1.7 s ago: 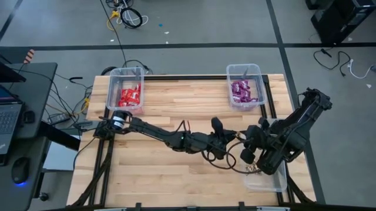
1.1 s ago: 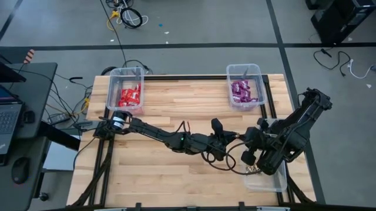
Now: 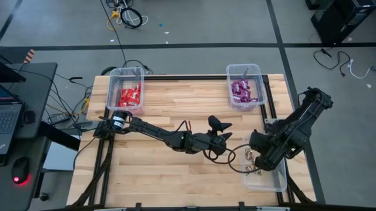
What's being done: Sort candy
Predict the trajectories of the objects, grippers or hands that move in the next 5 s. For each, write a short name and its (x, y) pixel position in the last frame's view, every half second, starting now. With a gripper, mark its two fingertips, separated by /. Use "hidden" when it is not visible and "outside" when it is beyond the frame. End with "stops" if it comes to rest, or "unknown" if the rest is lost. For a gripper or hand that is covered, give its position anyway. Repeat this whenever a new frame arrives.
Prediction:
robot's left gripper: (231, 123)/(231, 132) (228, 123)/(229, 132) (228, 124)/(228, 133) (223, 123)/(223, 132) (191, 123)/(192, 136) (156, 105)/(160, 116) (136, 97)/(140, 104) (130, 95)/(130, 95) (138, 104)/(138, 104) (134, 95)/(134, 95) (139, 96)/(139, 96)
robot's right gripper: (257, 148)/(257, 148) (266, 161)/(266, 161) (265, 163)/(265, 161) (257, 159)/(258, 156) (226, 144)/(226, 141) (201, 116)/(202, 114) (202, 101)/(202, 101) (220, 101)/(220, 101) (214, 98)/(214, 98) stops

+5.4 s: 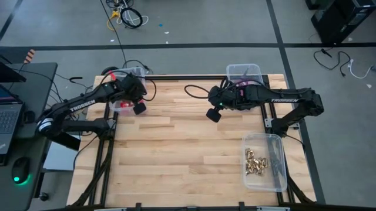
clear bin of red candies: (128, 90) (129, 90) (131, 91) (135, 94) (141, 100) (144, 105) stops
clear bin of purple candies: (246, 87) (246, 87) (246, 87) (246, 87) (246, 87) (246, 87) (246, 87) (246, 87) (246, 87) (242, 88) (237, 90)
robot's left gripper: (143, 97)/(143, 97) (146, 97)/(146, 97) (149, 101)/(149, 101) (153, 107)/(153, 107) (156, 115)/(156, 115) (157, 122)/(157, 122) (161, 112)/(161, 112) (161, 104)/(161, 104) (160, 102)/(160, 102) (155, 96)/(155, 96) (150, 95)/(150, 95)
robot's right gripper: (212, 100)/(212, 100) (211, 101)/(211, 101) (211, 101)/(211, 101) (211, 101)/(211, 101) (211, 101)/(211, 101) (210, 103)/(210, 103) (216, 96)/(216, 96) (242, 80)/(242, 80) (238, 86)/(238, 86) (231, 92)/(231, 92) (219, 93)/(219, 93)

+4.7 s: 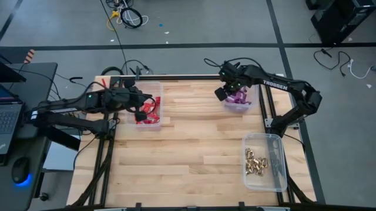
clear bin of purple candies: (240, 89) (234, 91) (230, 94) (222, 104) (219, 106) (218, 106) (215, 106) (209, 105) (201, 105) (195, 104) (189, 104)
robot's left gripper: (152, 96)/(152, 96) (150, 95)/(150, 95) (150, 95)/(150, 96) (150, 95)/(150, 95) (150, 95)/(150, 95) (149, 96)/(149, 96) (149, 96)/(149, 96) (148, 98)/(148, 98) (147, 98)/(147, 98) (146, 98)/(146, 98) (139, 96)/(139, 96)
robot's right gripper: (226, 92)/(226, 92) (217, 95)/(217, 95) (213, 105)/(213, 105) (207, 119)/(207, 119) (207, 120)/(207, 120) (238, 105)/(238, 105) (239, 110)/(239, 110) (226, 111)/(226, 111) (221, 105)/(221, 105) (212, 100)/(212, 100) (205, 100)/(205, 100)

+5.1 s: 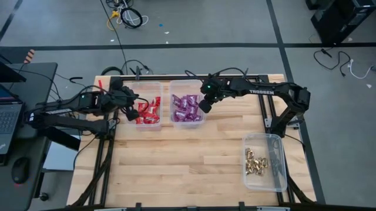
clear bin of gold candies: (263, 162) (263, 162) (263, 162) (263, 162) (263, 162) (263, 162) (263, 162) (263, 162) (262, 159) (256, 148) (251, 136)
gold-wrapped candy: (254, 162) (254, 162) (254, 162) (254, 162) (254, 162) (254, 162) (254, 162) (254, 162) (253, 160) (248, 150) (243, 139)
robot's left gripper: (138, 95)/(138, 95) (138, 95)/(138, 95) (138, 95)/(138, 95) (140, 96)/(140, 96) (141, 97)/(141, 97) (147, 103)/(147, 103) stops
robot's right gripper: (204, 100)/(204, 100) (201, 100)/(201, 100) (199, 98)/(199, 98) (199, 97)/(199, 97) (210, 99)/(210, 99) (246, 121)/(246, 121) (257, 147)/(257, 147) (262, 147)/(262, 147) (258, 138)/(258, 138) (250, 128)/(250, 128) (239, 116)/(239, 116)

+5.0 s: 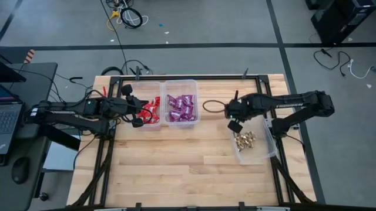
clear bin of gold candies: (251, 136) (242, 117) (239, 114) (235, 115) (230, 115) (228, 114) (227, 114) (227, 114) (225, 109) (222, 99) (222, 99)
gold-wrapped candy: (243, 139) (234, 122) (232, 120) (228, 120) (224, 120) (222, 120) (222, 120) (222, 120) (220, 115) (218, 105) (218, 105)
robot's right gripper: (239, 116)/(239, 116) (230, 99)/(230, 99) (237, 81)/(237, 81) (259, 98)/(259, 98) (246, 108)/(246, 108) (257, 115)/(257, 115) (242, 122)/(242, 122) (231, 142)/(231, 142) (227, 135)/(227, 135) (223, 123)/(223, 123) (240, 120)/(240, 120)

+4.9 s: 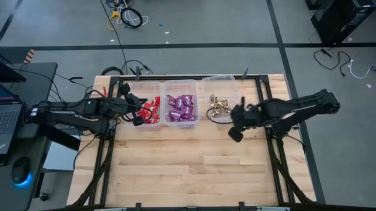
robot's right gripper: (232, 125)/(232, 125) (252, 105)/(252, 105) (240, 104)/(240, 104) (224, 108)/(224, 108) (215, 117)/(215, 117) (209, 115)/(209, 115) (214, 107)/(214, 107) (250, 100)/(250, 100) (243, 104)/(243, 104) (237, 105)/(237, 105) (242, 99)/(242, 99)

